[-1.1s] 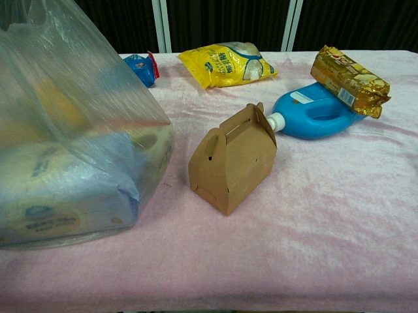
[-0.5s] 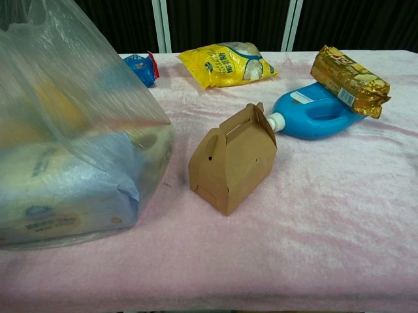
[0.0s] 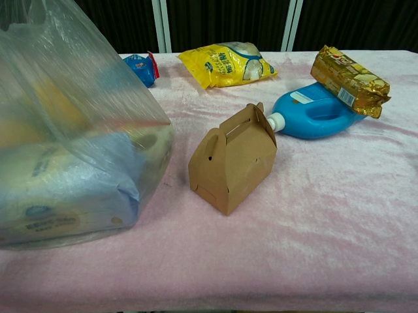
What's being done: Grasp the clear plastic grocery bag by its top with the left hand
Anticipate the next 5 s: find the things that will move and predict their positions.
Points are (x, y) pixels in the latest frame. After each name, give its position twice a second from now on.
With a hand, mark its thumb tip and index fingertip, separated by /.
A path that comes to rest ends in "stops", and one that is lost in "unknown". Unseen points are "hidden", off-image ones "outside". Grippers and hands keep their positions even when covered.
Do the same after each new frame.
clear plastic grocery bag with groceries: (71, 134) (71, 134) (71, 134) (71, 134) (71, 134) (73, 133) (79, 130) (83, 125) (93, 117) (108, 104) (235, 62)
brown cardboard gable box: (233, 160) (233, 160) (233, 160) (233, 160) (233, 160) (233, 160) (233, 160) (233, 160) (234, 160) (235, 160) (326, 167)
left robot hand: outside outside outside outside (44, 34)/(57, 17) (95, 33)/(104, 13) (123, 27)/(135, 4) outside outside outside outside

